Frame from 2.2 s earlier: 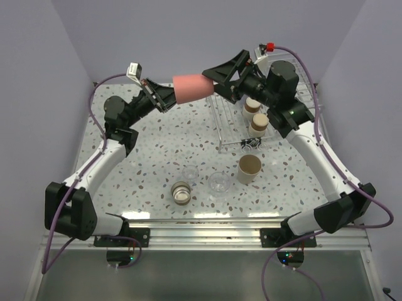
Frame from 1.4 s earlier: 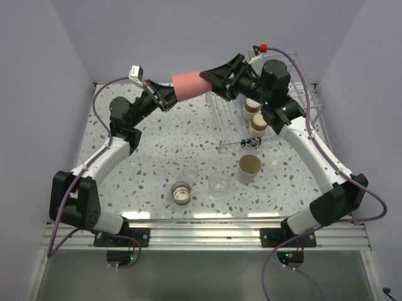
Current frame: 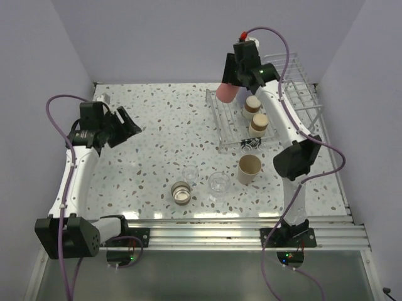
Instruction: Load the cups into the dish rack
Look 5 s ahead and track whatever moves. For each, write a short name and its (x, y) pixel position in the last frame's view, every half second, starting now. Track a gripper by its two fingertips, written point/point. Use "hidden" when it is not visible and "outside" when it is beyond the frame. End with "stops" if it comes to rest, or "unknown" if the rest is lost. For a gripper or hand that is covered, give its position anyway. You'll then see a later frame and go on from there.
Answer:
pink cup: (228, 91) (227, 97) (224, 97) (221, 97) stops
small clear glass: (190, 174) (190, 174) (190, 174) (190, 174) (190, 174) (190, 174) (190, 174) (190, 174) (192, 171) (194, 129) (195, 83)
robot's left gripper: (127, 138)/(140, 130) (121, 149)/(137, 141) (122, 151)/(137, 143) (122, 151)/(137, 143) (122, 151)/(137, 143) (128, 149)/(143, 142) (165, 162)/(177, 162) (174, 165)/(184, 166) (186, 169)/(187, 169) (193, 131)/(193, 131) (189, 77)/(189, 76)
robot's right gripper: (227, 79)/(242, 81) (224, 87)/(238, 87) (219, 89)/(232, 90) (218, 86)/(231, 87) (213, 86)/(233, 89) (220, 56)/(243, 61) (247, 82)/(273, 87) (266, 106)/(293, 113) (268, 113)/(296, 118) (247, 101)/(272, 104) (206, 75)/(217, 82)

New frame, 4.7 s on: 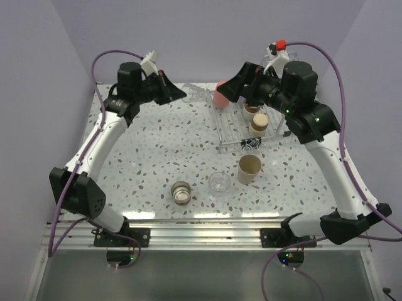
small clear glass: (195, 93) (195, 74) (194, 74) (195, 74) (196, 77) (217, 79) (233, 92) (236, 105) (231, 110) (228, 110) (227, 110)
robot's left gripper: (187, 95)/(187, 95) (188, 75)/(188, 75) (187, 75)/(187, 75) (190, 74)/(190, 74) (183, 91)/(183, 86) (162, 116)/(171, 107) (142, 133)/(159, 126) (133, 138)/(152, 132) (132, 141)/(151, 135) (131, 145)/(151, 139) (131, 146)/(151, 140)
robot's right gripper: (219, 87)/(238, 90) (204, 68)/(211, 78) (203, 61)/(206, 72) (200, 64)/(202, 70) (202, 66)/(205, 72) (225, 63)/(232, 69) (234, 90)/(245, 93) (237, 101)/(248, 102) (228, 103)/(239, 103) stops

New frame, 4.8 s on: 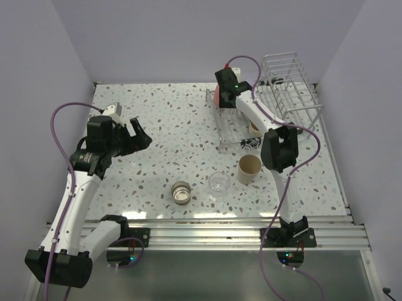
robot's left gripper: (131, 145)/(151, 139) (131, 147)/(151, 141) (131, 147)/(150, 141) (131, 147)/(150, 141) (130, 147)/(150, 141) (130, 147)/(150, 142) (131, 148)/(150, 142) (130, 148)/(150, 142) (131, 148)/(150, 142) (131, 148)/(151, 143) (142, 180)/(160, 174)
robot's right gripper: (227, 105)/(238, 105) (229, 106)/(239, 105) (230, 106)/(240, 106) (229, 106)/(240, 106) (229, 105)/(240, 106) (225, 105)/(236, 106) (221, 105)/(231, 107) (217, 106)/(227, 108) (211, 106)/(230, 109) (217, 98)/(238, 101) (228, 100)/(252, 105)

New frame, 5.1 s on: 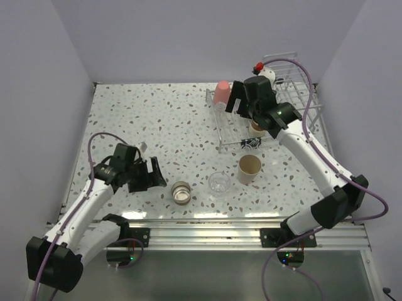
cream cup with brown band: (181, 193) (181, 193) (180, 187) (190, 149) (205, 99) (197, 98) (195, 95) (195, 96) (196, 97) (211, 101) (226, 107)
robot's left gripper: (147, 188)/(166, 183) (152, 193)/(170, 187) (165, 196)/(177, 194) (180, 151)/(180, 151) (201, 100)/(201, 100) (196, 99)/(196, 99) (196, 97)/(196, 96) (196, 97)/(196, 96) (191, 106)/(190, 99) (169, 118)/(173, 108) (156, 134)/(168, 124)
robot's right gripper: (230, 104)/(254, 109) (238, 115)/(262, 121) (254, 124)/(279, 130) (245, 119)/(269, 124) (210, 91)/(223, 101) (207, 81)/(216, 95) (203, 81)/(210, 94) (201, 83)/(206, 93) (202, 85)/(208, 94) (214, 87)/(225, 95) (234, 92)/(251, 96)

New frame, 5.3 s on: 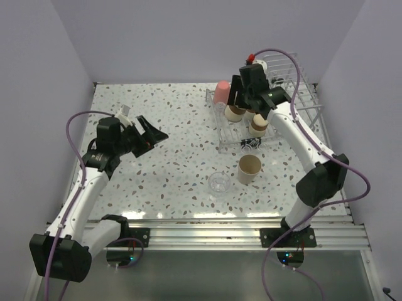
large clear glass: (219, 184) (219, 184) (219, 184) (219, 184) (219, 184) (219, 184) (219, 184) (219, 184) (219, 184) (218, 182) (215, 153)
robot's left gripper: (154, 145)/(167, 135) (154, 156)/(167, 146) (154, 159)/(168, 149) (154, 158)/(168, 148) (153, 156)/(168, 146) (153, 155)/(167, 146) (152, 154)/(166, 145) (172, 160)/(188, 157) (195, 171)/(211, 172) (206, 178)/(211, 179) (208, 163)/(209, 163)
robot's right gripper: (232, 100)/(249, 102) (231, 101)/(247, 101) (231, 104)/(247, 104) (233, 103)/(248, 103) (234, 99)/(249, 100) (230, 99)/(250, 100) (229, 91)/(250, 93) (225, 90)/(249, 93) (250, 122)/(276, 126) (255, 128)/(281, 132) (249, 125)/(275, 129)

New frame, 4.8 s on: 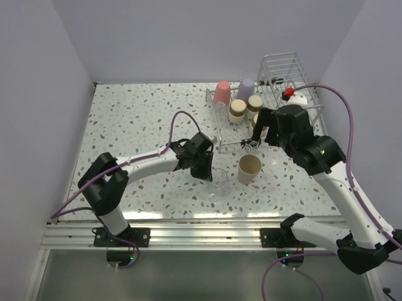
large clear glass: (218, 181) (211, 120) (204, 92) (199, 86) (197, 86) (195, 94) (215, 90) (237, 104) (235, 119) (232, 124) (231, 122)
robot's left gripper: (211, 179)/(211, 179) (200, 121)/(200, 121) (200, 92)/(200, 92) (198, 90)/(198, 90) (197, 89)/(197, 89) (198, 95)/(197, 91) (182, 115)/(185, 105) (167, 137)/(174, 128) (164, 146)/(172, 138) (164, 152)/(172, 144) (164, 152)/(171, 145)
robot's right gripper: (255, 129)/(281, 132) (230, 107)/(253, 111) (212, 88)/(227, 96) (208, 79)/(220, 89) (205, 77)/(213, 85) (204, 84)/(213, 91) (219, 81)/(231, 88) (237, 94)/(254, 97) (233, 109)/(249, 109) (228, 118)/(244, 117) (227, 113)/(243, 113)

